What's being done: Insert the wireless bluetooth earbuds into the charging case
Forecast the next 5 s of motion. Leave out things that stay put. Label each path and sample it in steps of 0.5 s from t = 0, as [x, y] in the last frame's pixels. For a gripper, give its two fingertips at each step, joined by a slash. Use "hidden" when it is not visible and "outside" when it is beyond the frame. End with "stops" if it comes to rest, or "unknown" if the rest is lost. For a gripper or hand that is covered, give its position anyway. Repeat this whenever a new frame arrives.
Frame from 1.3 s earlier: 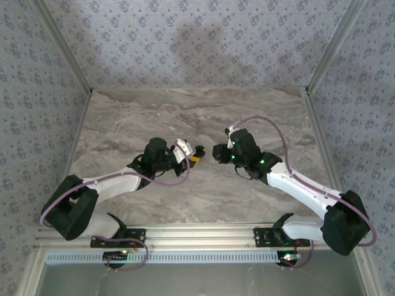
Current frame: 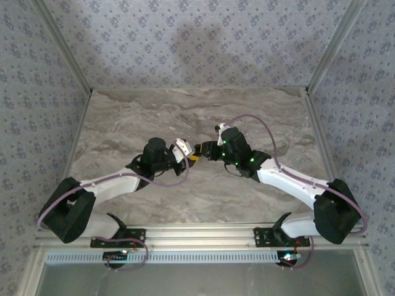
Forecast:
black round charging case: [199, 150] [199, 150] [200, 150] [201, 150] [200, 150] [200, 150] [199, 151] [199, 151] [199, 151] [200, 155] [202, 158]
robot's right gripper: [202, 147]/[206, 147] [199, 147]/[206, 147] [208, 135]/[218, 135] [208, 141]/[213, 140] [207, 145]/[211, 145] [204, 149]/[208, 148] [202, 151]/[206, 150] [205, 148]/[213, 146] [196, 149]/[200, 146] [204, 152]/[207, 148] [226, 141]/[235, 143]

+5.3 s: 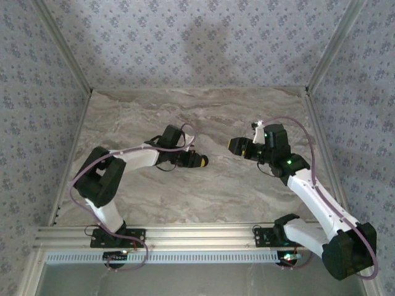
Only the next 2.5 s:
black round charging case: [203, 160] [199, 167] [196, 169] stops
robot's left gripper: [201, 164]/[203, 164] [197, 171]/[201, 171] [160, 152]/[178, 149] [112, 150]/[134, 146] [111, 150]/[132, 147] [111, 144]/[132, 141]
robot's right gripper: [229, 144]/[238, 147] [231, 150]/[241, 153] [251, 141]/[271, 146] [264, 143]/[286, 146] stops

